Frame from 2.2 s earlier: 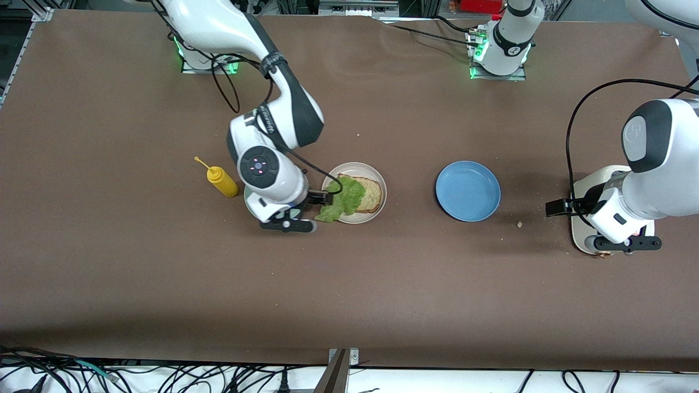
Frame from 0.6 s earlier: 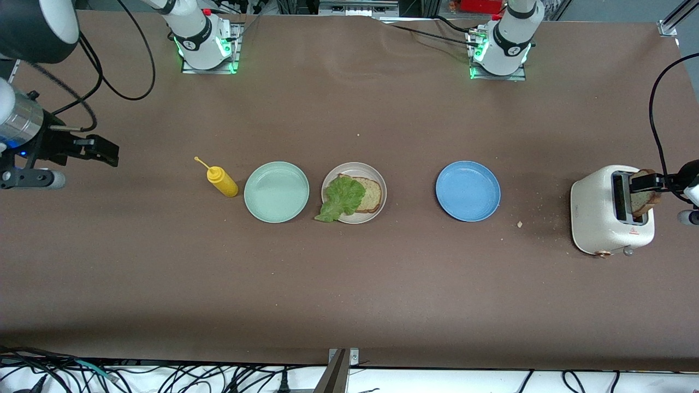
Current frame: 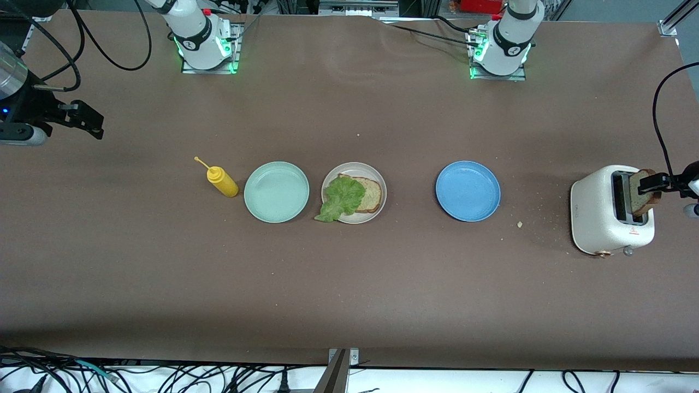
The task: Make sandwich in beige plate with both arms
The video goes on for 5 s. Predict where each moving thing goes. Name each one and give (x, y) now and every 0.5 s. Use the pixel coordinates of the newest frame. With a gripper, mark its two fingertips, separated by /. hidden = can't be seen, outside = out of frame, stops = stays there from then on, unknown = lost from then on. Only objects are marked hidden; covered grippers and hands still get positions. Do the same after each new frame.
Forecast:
toasted bread slice: (642, 193) (643, 193) (645, 192) (652, 194) (664, 189) (626, 186) (554, 180) (477, 171) (410, 166) (372, 176) (348, 185)
robot's left gripper: (642, 189)/(682, 191) (640, 191)/(671, 193) (654, 191)/(660, 192) (667, 194)/(670, 194) (689, 183)/(693, 184) (648, 180)/(651, 181) (556, 185)/(559, 186) (477, 180)/(479, 181) (418, 168)/(421, 168) (382, 182)/(385, 182) (359, 187)/(361, 187)
robot's right gripper: (52, 133)/(99, 135) (39, 129)/(83, 130) stops

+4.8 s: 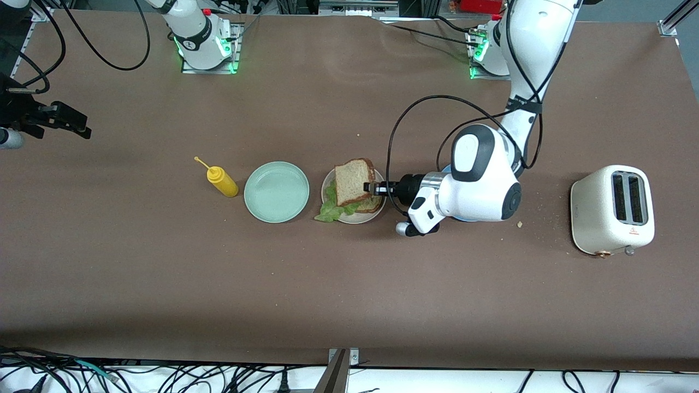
toasted bread slice: (354, 182) (340, 188) (339, 189) (339, 190) (343, 193) (347, 197) stops
robot's left gripper: (365, 185)/(367, 185) (349, 190)/(351, 189) (348, 191)/(350, 191) (350, 191)/(352, 191) (354, 199)/(370, 199) (365, 208)/(385, 207) (396, 223)/(418, 222) (451, 223)/(476, 223) (514, 211)/(545, 212) (567, 195)/(603, 196) (593, 186)/(635, 185)

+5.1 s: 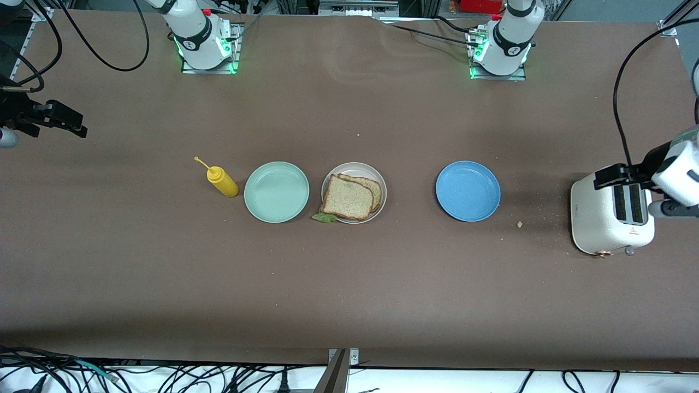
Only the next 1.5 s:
robot's left gripper: (597, 183)/(640, 182) (596, 161)/(641, 163) stops

